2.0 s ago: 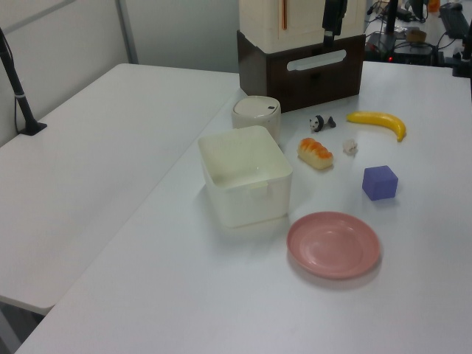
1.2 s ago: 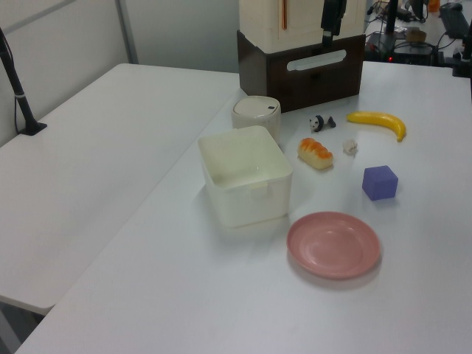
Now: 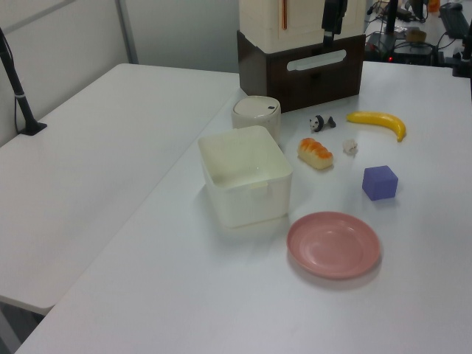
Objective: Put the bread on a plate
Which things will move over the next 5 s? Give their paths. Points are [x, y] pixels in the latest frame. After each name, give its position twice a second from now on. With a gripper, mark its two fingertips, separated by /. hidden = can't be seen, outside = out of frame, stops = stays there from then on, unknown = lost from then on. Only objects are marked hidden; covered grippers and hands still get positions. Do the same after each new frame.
bread roll with orange top: [315, 153] [315, 153] [315, 153] [315, 153] [315, 153] [315, 153] [315, 153] [315, 153] [315, 153] [316, 153] [306, 134]
gripper: [336, 35]/[328, 47] [337, 37]/[329, 49] [332, 52]/[324, 65] [325, 82]/[317, 95] [318, 108]/[310, 122] [313, 123]/[304, 137] [320, 135]/[312, 149] [322, 139]/[314, 154] [322, 143]/[315, 158] [319, 151]/[316, 157] [308, 135]/[307, 138]

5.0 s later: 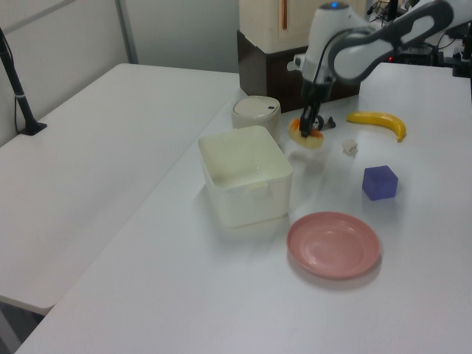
bread roll with orange top: [306, 133] [319, 102] [329, 117] [351, 161] [352, 206] [345, 218] [348, 244] [349, 250] stops
gripper: [308, 134]/[306, 137] [321, 103]/[320, 106] [331, 118]/[332, 121] [352, 161]/[354, 163] [354, 205]/[356, 208] [346, 215]/[349, 219] [337, 206]/[349, 222] [312, 158]/[326, 182] [318, 80]/[319, 98] [322, 65]/[315, 78] [323, 44]/[313, 55]

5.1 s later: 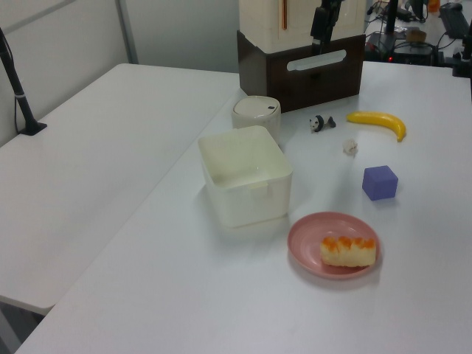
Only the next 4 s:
gripper: [326, 43]/[316, 54] [327, 45]/[317, 56] [331, 45]/[321, 56] [335, 47]/[322, 57] stops

